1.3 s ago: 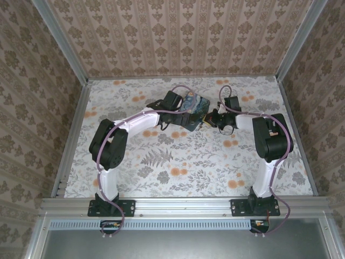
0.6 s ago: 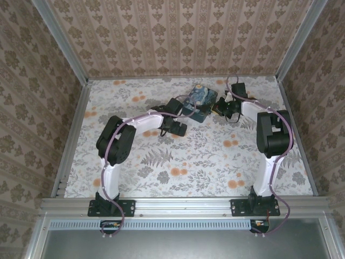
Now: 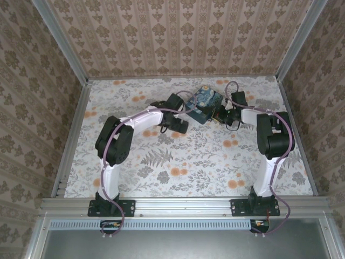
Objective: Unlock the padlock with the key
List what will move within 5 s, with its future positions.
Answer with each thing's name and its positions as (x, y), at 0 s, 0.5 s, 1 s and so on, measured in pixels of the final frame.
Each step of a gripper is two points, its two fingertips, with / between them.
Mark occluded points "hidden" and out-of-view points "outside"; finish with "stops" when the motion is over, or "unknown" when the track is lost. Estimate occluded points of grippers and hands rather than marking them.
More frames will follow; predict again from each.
small blue padlock with key: (211, 118) (212, 119) (215, 119) (218, 119) (225, 117) (214, 128) (201, 139) (196, 143) stops
robot's left gripper: (166, 124)/(182, 129) (180, 98)/(197, 103) (183, 102)/(199, 109) (186, 102)/(201, 111) (187, 101)/(202, 112) (183, 103)/(198, 112) (158, 102)/(177, 106) (139, 112)/(158, 112) (114, 108)/(135, 107) (94, 120)/(114, 118) (101, 127)/(120, 126)
robot's right gripper: (213, 117)/(213, 118) (214, 118)/(214, 118) (218, 117)/(218, 117) (221, 117)/(221, 117) (227, 113)/(227, 114) (210, 131)/(211, 131) (191, 144)/(192, 144) (200, 133)/(211, 141) (217, 111)/(232, 118) (239, 109)/(257, 116) (240, 120)/(258, 124)

